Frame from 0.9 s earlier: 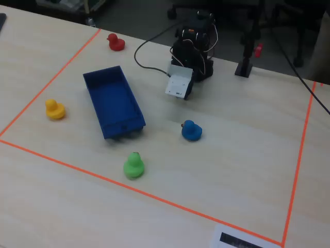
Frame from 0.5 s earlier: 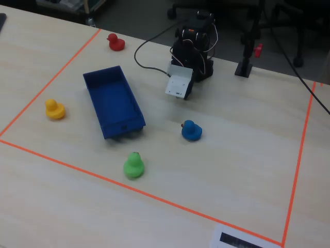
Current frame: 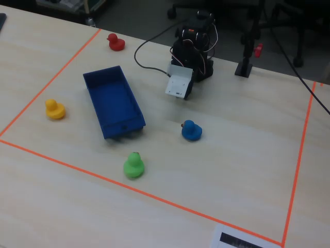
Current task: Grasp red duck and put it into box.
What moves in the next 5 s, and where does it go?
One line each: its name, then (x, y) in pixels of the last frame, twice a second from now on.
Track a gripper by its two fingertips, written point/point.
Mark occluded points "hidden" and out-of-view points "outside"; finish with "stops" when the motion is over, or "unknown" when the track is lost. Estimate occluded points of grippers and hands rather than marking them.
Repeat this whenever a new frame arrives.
gripper: (178, 98)/(182, 99) (178, 98)/(182, 99) (179, 98)/(181, 99) (179, 98)/(181, 99) (173, 95)/(173, 95) (124, 63)/(125, 63) (89, 4)/(87, 8) (113, 1)/(106, 8) (111, 23)/(104, 33) (115, 31)/(109, 43) (115, 34)/(114, 36)

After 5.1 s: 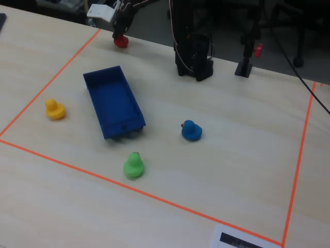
red duck: (121, 40) (114, 43) (104, 48) (110, 67) (111, 82) (112, 89) (111, 93) stops
gripper: (116, 34)/(114, 36) (107, 37)/(106, 39) (97, 43)/(96, 45) (98, 63)/(99, 66) (100, 81)/(101, 84) (98, 85)/(101, 91) (102, 78)/(104, 84) (157, 64)/(157, 64) (179, 81)/(179, 81) (180, 96)/(180, 96) (181, 97)/(181, 97)

